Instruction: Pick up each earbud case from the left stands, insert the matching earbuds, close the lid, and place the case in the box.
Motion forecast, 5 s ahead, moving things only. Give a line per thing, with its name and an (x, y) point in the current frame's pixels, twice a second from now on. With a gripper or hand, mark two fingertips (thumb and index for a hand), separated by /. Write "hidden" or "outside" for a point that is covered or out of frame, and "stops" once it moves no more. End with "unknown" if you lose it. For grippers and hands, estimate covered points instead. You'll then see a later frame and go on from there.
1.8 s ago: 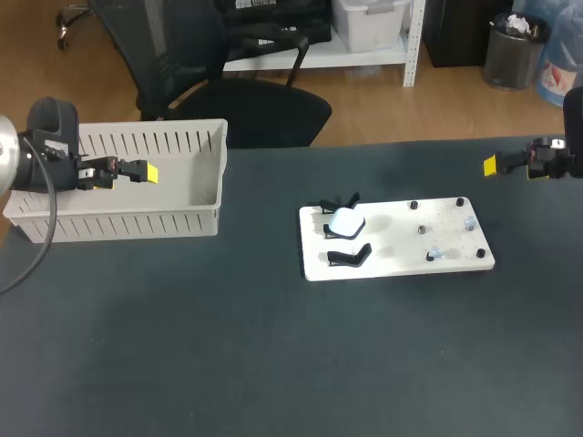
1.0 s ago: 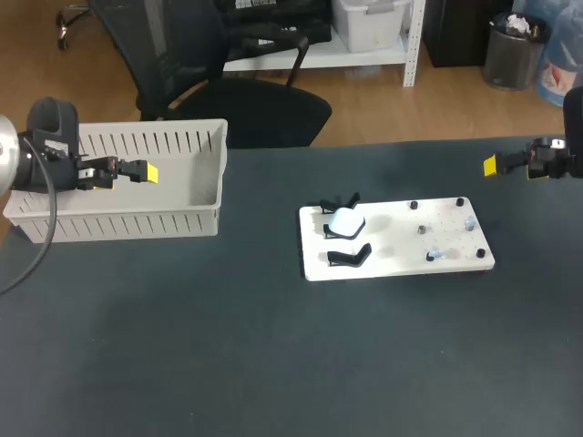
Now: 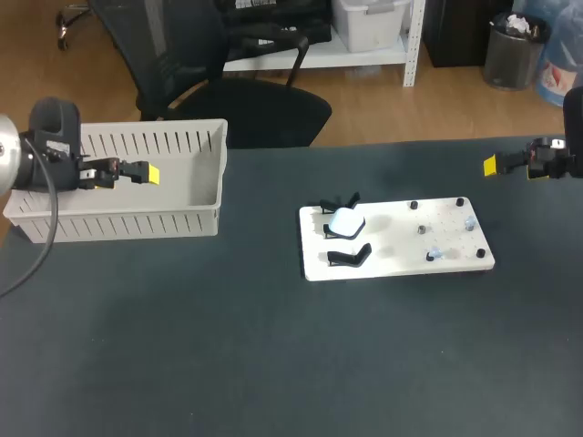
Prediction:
robot's left gripper: (114, 182)/(155, 178) (134, 170)/(173, 178) (165, 155)/(191, 186) (183, 167)/(181, 209) (211, 180)/(202, 222) (238, 178)/(241, 215) (238, 172)/(240, 208) (243, 179)/(242, 218) (276, 188)/(274, 226) (298, 193)/(294, 227) (318, 202)/(315, 229)

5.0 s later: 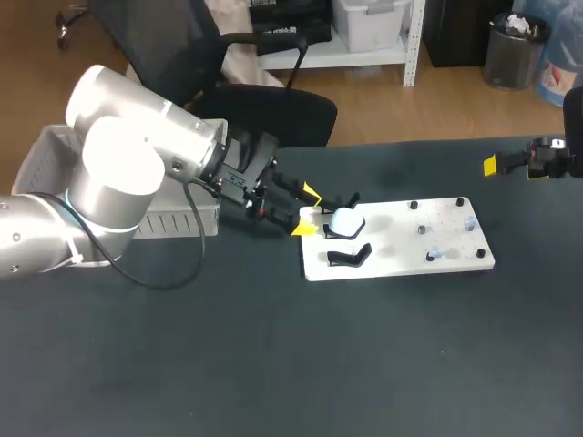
light blue earbud case: (346, 222) (346, 222) (346, 222) (346, 222) (346, 222) (346, 222) (346, 222) (345, 218) (345, 206) (343, 195) (341, 194)
black mesh office chair: (219, 78) (230, 77) (250, 80) (275, 88) (301, 95) (327, 102) (340, 106) (343, 108) (333, 107) (334, 107) (337, 105)
human hand on the left: outside outside outside outside outside (451, 21)/(425, 46) (402, 29)/(392, 49) (397, 31)/(387, 51) (365, 33)/(348, 53) (378, 29)/(356, 51) (390, 26)/(368, 45)
robot's left gripper: (318, 202)/(315, 229) (330, 208)/(327, 234) (339, 209)/(336, 236) (344, 213)/(341, 235) (345, 215)/(343, 234) (345, 216)/(343, 233) (346, 220)/(344, 233) (344, 222)/(343, 230) (345, 207)/(343, 217) (346, 193)/(344, 204) (341, 193)/(340, 205)

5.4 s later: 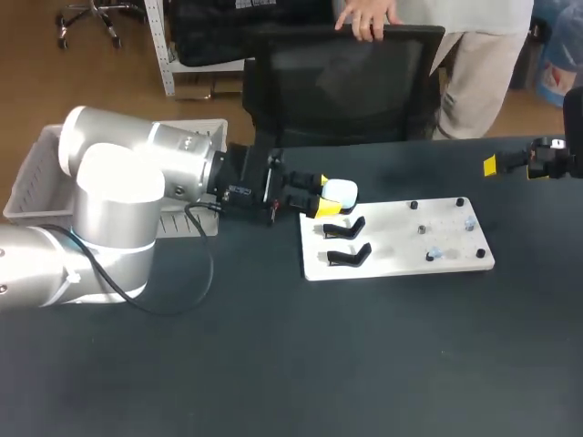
light blue earbud case: (339, 195) (342, 194) (348, 193) (357, 193) stops
black mesh office chair: (341, 104) (344, 103) (343, 105) (332, 114) (328, 115) (329, 109) (329, 103) (333, 100) stops
human hand on the left: (399, 24)/(379, 39) (399, 20)/(377, 35) (388, 28)/(369, 42) (356, 59)/(352, 73) (350, 63)/(343, 76) outside outside outside outside outside outside
human hand on the right: outside outside outside (455, 1)/(462, 5) (470, 7)/(478, 18) outside outside outside outside outside outside
robot's left gripper: (341, 194)/(340, 205) (343, 194)/(342, 206) (350, 193)/(349, 204) (359, 194)/(358, 205) (364, 194)/(363, 205) stops
robot's right gripper: (489, 171)/(529, 174) (489, 171)/(529, 174) (474, 180)/(514, 180) (442, 189)/(482, 182) (406, 196)/(448, 185) (383, 204)/(426, 190) (370, 206)/(411, 192) (367, 206)/(407, 194) (366, 206)/(406, 195) (369, 196)/(409, 187) (385, 178)/(426, 166)

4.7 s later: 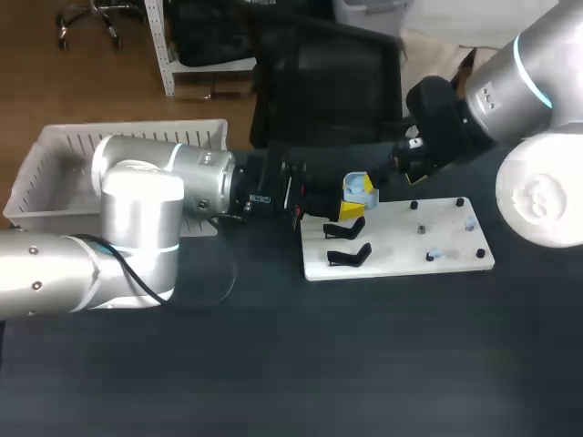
robot's right gripper: (370, 189)/(410, 180) (412, 179)/(455, 160) (456, 202)/(501, 180) (466, 212)/(510, 192) (461, 221)/(506, 205) (468, 220)/(489, 213) (463, 221)/(484, 215) (455, 221)/(477, 215) (462, 224)/(484, 220) (467, 226)/(486, 222) (469, 228)/(484, 224)

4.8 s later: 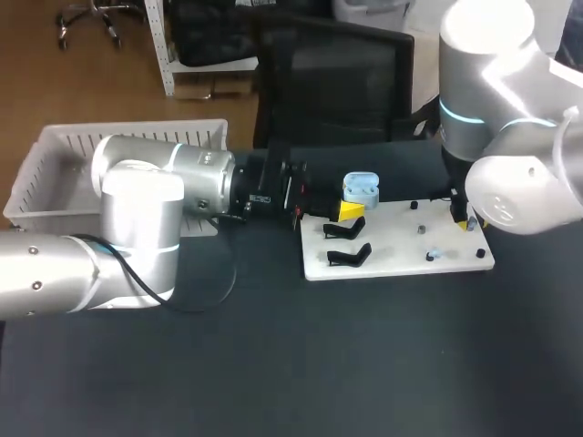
light blue earbud: (471, 223) (472, 222) (474, 212) (474, 199) (465, 192) (454, 187) (446, 183) (438, 179) (431, 176) (425, 174) (402, 181)
robot's right gripper: (469, 227)/(483, 224) (471, 227)/(481, 225) (471, 221)/(480, 219) (475, 199)/(485, 196) (460, 196)/(470, 193) (456, 192)/(466, 189) (447, 188)/(458, 187) (438, 181)/(449, 182) (432, 182)/(443, 184) (423, 177)/(434, 179) (403, 185)/(413, 189)

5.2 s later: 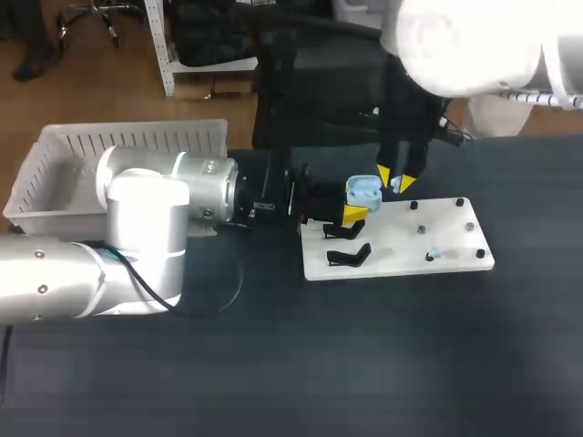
light blue earbud: (395, 184) (388, 180) (375, 182) (370, 182) (369, 184) (370, 186) (371, 188) stops
robot's right gripper: (395, 186)/(405, 190) (387, 182)/(397, 186) (375, 184)/(385, 188) (369, 184)/(379, 188) (370, 186)/(379, 189) (371, 188)/(380, 191) (372, 191)/(381, 194) (367, 193)/(380, 197) (373, 178)/(411, 190) (422, 220)/(451, 223) (425, 245)/(450, 250)

